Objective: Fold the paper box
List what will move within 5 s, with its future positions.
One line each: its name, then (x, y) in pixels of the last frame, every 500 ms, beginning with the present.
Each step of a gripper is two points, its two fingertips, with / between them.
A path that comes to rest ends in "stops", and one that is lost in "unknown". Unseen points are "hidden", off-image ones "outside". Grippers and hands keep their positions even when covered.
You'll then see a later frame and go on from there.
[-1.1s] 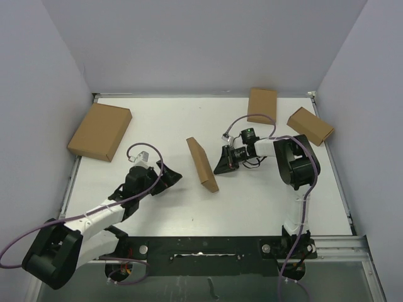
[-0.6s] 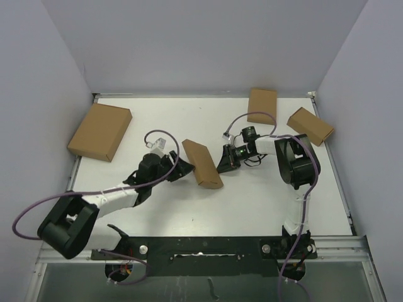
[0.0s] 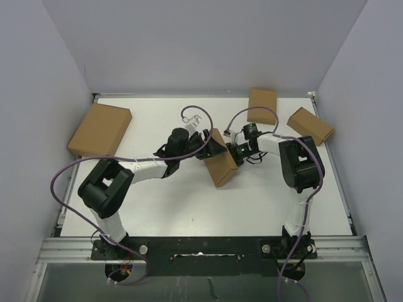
flat brown cardboard box: (219, 159) (225, 161) (224, 161) (224, 161) (228, 162) (233, 163) (237, 164) stops
robot's left gripper: (219, 151)/(226, 149) (214, 148)/(225, 148) (194, 125)/(203, 124) (203, 140)/(211, 139) (201, 152)/(209, 152) (212, 167)/(221, 167) (192, 154)/(208, 156) (148, 102)/(170, 110) (142, 108)/(165, 117) (143, 111)/(166, 120) (146, 115)/(168, 123)
robot's right gripper: (220, 170)/(221, 170) (254, 148)/(256, 147) (242, 182)/(242, 181) (242, 182)/(242, 181) (247, 175)/(247, 174) (262, 167)/(263, 164) (274, 147)/(284, 134) (282, 101)/(307, 80) (289, 90)/(315, 78) (291, 91)/(319, 79) (291, 92)/(319, 81)

